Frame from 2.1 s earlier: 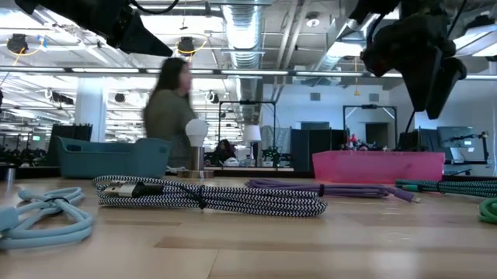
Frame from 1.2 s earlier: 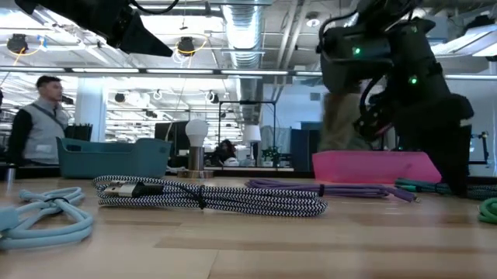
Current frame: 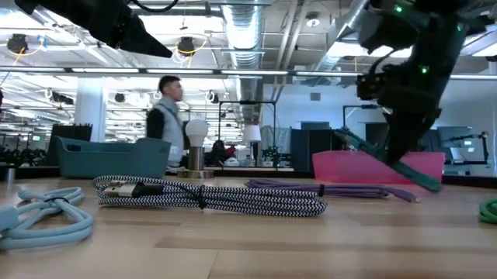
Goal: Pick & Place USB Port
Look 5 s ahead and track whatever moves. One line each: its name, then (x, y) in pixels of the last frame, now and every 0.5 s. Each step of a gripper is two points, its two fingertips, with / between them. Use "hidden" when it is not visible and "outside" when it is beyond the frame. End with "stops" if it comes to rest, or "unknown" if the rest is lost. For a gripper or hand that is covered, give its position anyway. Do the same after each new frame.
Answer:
teal braided cable: (388, 160) (309, 125) (259, 114) (222, 89) (201, 74) (198, 76) (196, 80) (195, 80) (187, 83) (158, 99) (131, 119)
robot's left gripper: (171, 55)/(171, 55) (174, 59)/(174, 59) (179, 58)/(179, 58) (179, 57)/(180, 54) (190, 57)/(192, 50) (199, 64)/(201, 57) (199, 64)/(201, 59) (199, 63)/(200, 61) (195, 67)/(195, 67) (163, 82)/(163, 82) (132, 120)/(132, 120)
robot's right gripper: (390, 162)/(390, 162) (308, 129)/(308, 129) (259, 119)/(259, 119) (220, 95)/(220, 95) (200, 74)/(200, 74) (194, 84)/(194, 84) (193, 83)/(193, 83) (192, 81)/(192, 81) (195, 82)/(197, 85) (204, 91)/(206, 93) (247, 55)/(248, 58)

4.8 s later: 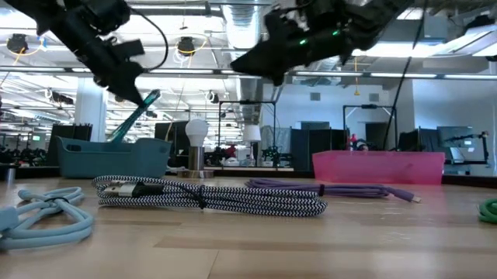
robot's left gripper: (144, 106)/(144, 106) (129, 136)/(129, 136) (129, 148)/(129, 149) (135, 144)/(137, 146) (170, 113)/(172, 112) (186, 57)/(185, 53) (187, 48)/(185, 44) stops
robot's right gripper: (230, 67)/(232, 69) (269, 39)/(269, 42) (272, 36)/(272, 39) (272, 36)/(272, 39) (276, 45)/(276, 48) (283, 35)/(282, 39) (294, 16)/(292, 21) (282, 23)/(280, 28) (316, 90)/(315, 94) (334, 106)/(333, 111) (351, 105)/(349, 118)

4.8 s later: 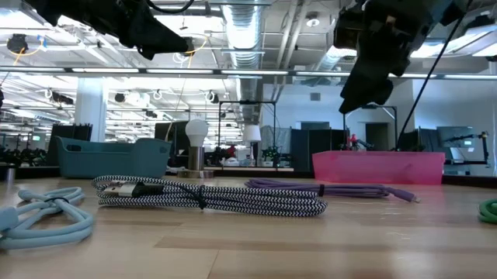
purple cable: (328, 190) (328, 190) (329, 178) (330, 150) (331, 121) (348, 118) (368, 131) (361, 141) (369, 144) (374, 146) (375, 149)
robot's right gripper: (346, 97)/(343, 111) (357, 146)/(352, 153) (364, 205)/(359, 202) (362, 193)/(361, 193) (347, 128)/(347, 128) (362, 111)/(362, 111) (386, 129)/(386, 129) (374, 139)/(374, 139) (378, 141)/(378, 141) (389, 145)/(389, 145) (387, 146)/(390, 145)

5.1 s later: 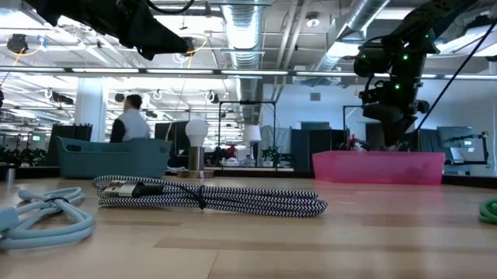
green cable: (490, 211) (490, 211) (490, 211) (490, 211) (490, 211) (491, 210) (489, 209) (482, 204) (475, 200) (460, 158) (425, 102)
robot's right gripper: (387, 146)/(390, 144) (346, 118)/(348, 120) (312, 55)/(311, 62) (361, 61)/(360, 70) (432, 32)/(429, 47) outside outside outside outside outside (484, 96)/(484, 96)

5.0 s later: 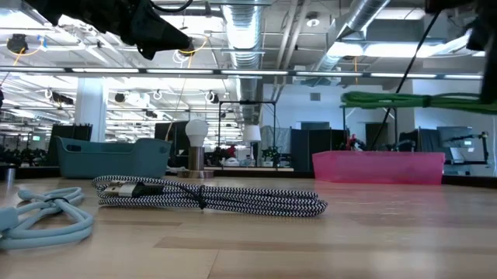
green cable: (425, 102) (378, 74) (356, 80) (339, 87) (342, 105) (351, 125) hidden hidden hidden hidden hidden
robot's right gripper: (484, 96)/(484, 96) (413, 80)/(413, 80) (376, 69)/(376, 69) (361, 87)/(361, 87) (360, 103)/(360, 103) (369, 120)/(369, 120) (375, 150)/(375, 150) (375, 158)/(375, 158) (378, 157)/(379, 158) (332, 113)/(332, 113) (330, 46)/(330, 46)

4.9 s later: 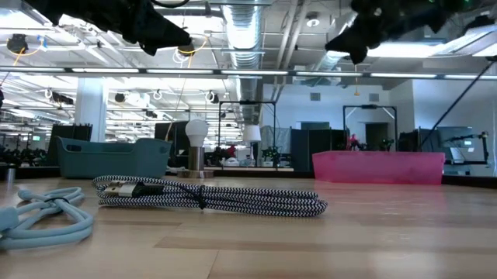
black-and-white braided cable: (208, 197) (208, 197) (208, 197) (208, 197) (208, 197) (208, 197) (208, 197) (209, 197) (210, 197) (219, 167) (202, 117)
robot's left gripper: (190, 41)/(188, 37) (191, 38)/(189, 34) (199, 52)/(196, 48) (236, 56)/(234, 52) (223, 117)/(219, 107) (224, 86)/(217, 68) (215, 152)/(207, 142) (194, 192)/(186, 180) (191, 205)/(186, 195) (201, 188)/(200, 187) (197, 123)/(197, 123)
robot's right gripper: (325, 49)/(325, 49) (351, 18)/(351, 18) (362, 13)/(362, 13) (359, 41)/(359, 41) (357, 48)/(357, 48) (357, 53)/(357, 53) (357, 53)/(357, 53) (357, 53)/(357, 53) (359, 57)/(359, 57) (359, 57)/(359, 57) (360, 61)/(360, 61)

